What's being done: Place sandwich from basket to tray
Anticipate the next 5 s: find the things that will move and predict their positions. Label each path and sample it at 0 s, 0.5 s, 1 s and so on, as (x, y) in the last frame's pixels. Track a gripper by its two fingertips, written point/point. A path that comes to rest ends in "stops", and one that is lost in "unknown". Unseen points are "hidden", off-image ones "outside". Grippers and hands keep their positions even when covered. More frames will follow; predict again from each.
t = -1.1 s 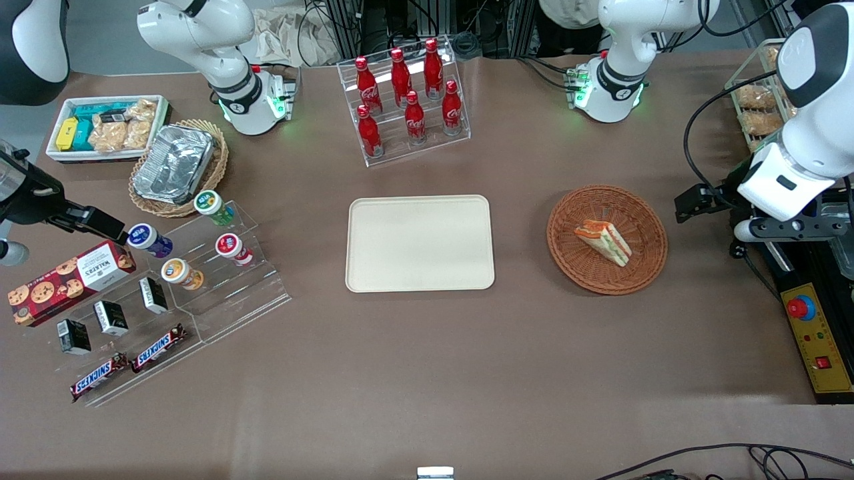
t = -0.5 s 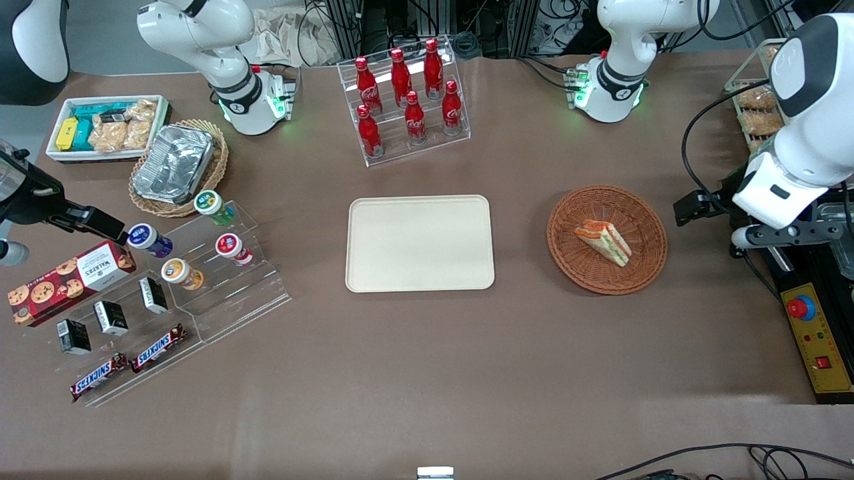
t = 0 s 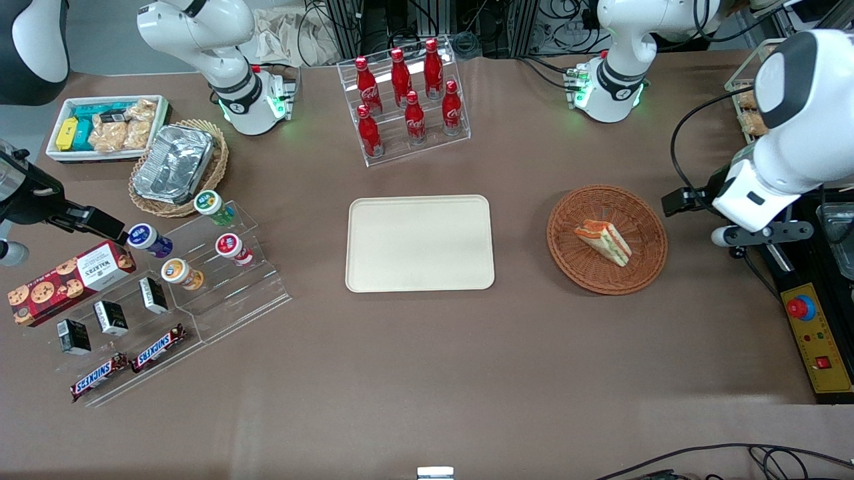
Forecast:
wrapped triangular sandwich: (604, 241) (604, 241) (604, 241) (604, 241) (604, 241) (604, 241) (613, 232) (635, 221) (675, 212) (673, 210) (640, 206)
gripper: (668, 213)/(714, 208) (642, 217)/(681, 208) (611, 229)/(642, 211) (600, 239)/(626, 219) (591, 243)/(615, 222) (595, 242)/(615, 225) (612, 230)/(618, 225) (637, 218)/(644, 214) (678, 206)/(686, 203) (677, 204)/(685, 202) (645, 200)/(652, 199)

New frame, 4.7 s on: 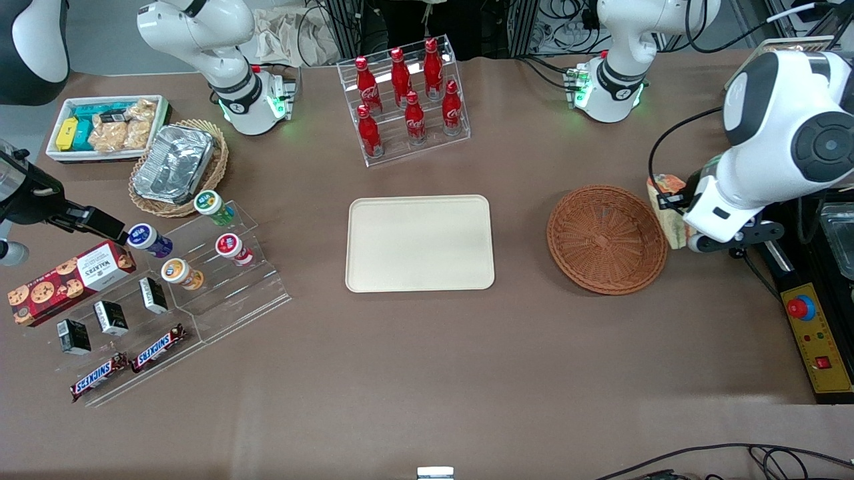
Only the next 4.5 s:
wrapped triangular sandwich: (671, 209) (617, 204) (585, 203) (530, 225) (481, 245) (473, 248) stops
gripper: (672, 204)/(679, 202) (621, 196)/(629, 194) (583, 191)/(591, 190) (527, 212)/(534, 213) (476, 230)/(483, 231) (470, 235)/(475, 237) (466, 236)/(481, 239) (475, 243)/(513, 246) (591, 244)/(636, 246) (661, 241)/(711, 244)

